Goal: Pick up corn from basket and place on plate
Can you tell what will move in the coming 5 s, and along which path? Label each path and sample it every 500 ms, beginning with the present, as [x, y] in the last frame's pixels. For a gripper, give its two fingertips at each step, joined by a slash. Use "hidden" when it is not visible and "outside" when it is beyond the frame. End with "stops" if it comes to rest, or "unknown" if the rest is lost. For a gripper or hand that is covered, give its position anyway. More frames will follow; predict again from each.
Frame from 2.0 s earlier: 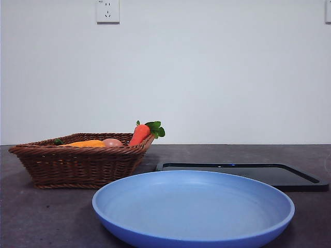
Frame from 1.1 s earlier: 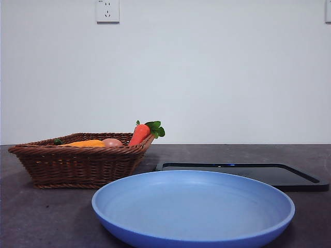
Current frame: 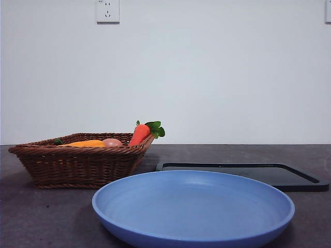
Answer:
blue plate: [193, 210] [193, 210] [193, 210] [193, 210] [197, 212] [186, 111] [204, 106] [212, 104] [212, 105] [222, 116] [203, 148]
orange-yellow corn cob: [82, 149] [82, 149] [82, 149] [82, 149] [82, 149] [82, 149] [82, 149] [82, 149] [83, 150] [94, 103] [147, 87]
left black gripper: outside outside outside outside outside [33, 54]/[2, 80] [84, 109]/[56, 117] [104, 147]/[77, 146] [100, 154]/[78, 151] [122, 100]/[95, 100] [180, 77]/[146, 82]
right black gripper: outside outside [290, 95]/[311, 112] [247, 177]/[268, 185] [252, 194]/[257, 196] [237, 105]/[241, 107] [252, 98]/[257, 100] [258, 97]/[263, 99] [259, 97]/[263, 99] [268, 105]/[272, 107] [251, 135]/[255, 137]

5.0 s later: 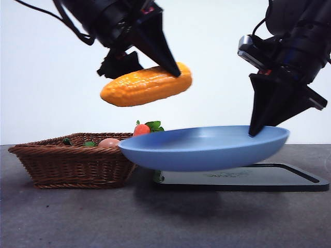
blue plate: [204, 148] [190, 146] [187, 145] [208, 137] [221, 166] stops
orange-yellow corn cob: [146, 85] [172, 127] [171, 128] [194, 123] [209, 156] stops
left black gripper: [178, 75]/[145, 81] [209, 122]/[175, 122] [212, 107]/[173, 118] [201, 55]/[167, 85] [191, 38]/[158, 71] [190, 39]/[157, 72] [185, 40]/[153, 73] [151, 63]/[147, 66] [154, 62]/[150, 64] [162, 51]/[159, 53] [165, 35]/[162, 38]
right black gripper: [251, 135]/[255, 137] [240, 132]/[244, 134] [237, 131]/[241, 133] [254, 127]/[258, 129] [262, 161]/[266, 163] [258, 161]/[274, 164] [285, 87]/[301, 95] [290, 53]/[296, 57] [286, 51]/[291, 54] [283, 50]/[288, 54] [278, 48]/[284, 52]

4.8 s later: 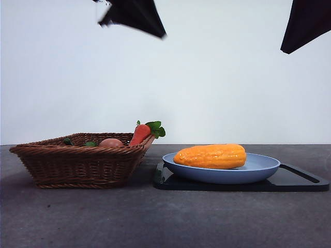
right black gripper: [282, 50]/[288, 53] [272, 46]/[278, 49] [260, 37]/[265, 41] [249, 26]/[253, 29] [244, 18]/[247, 21] [243, 17]/[247, 21] outside outside outside outside outside

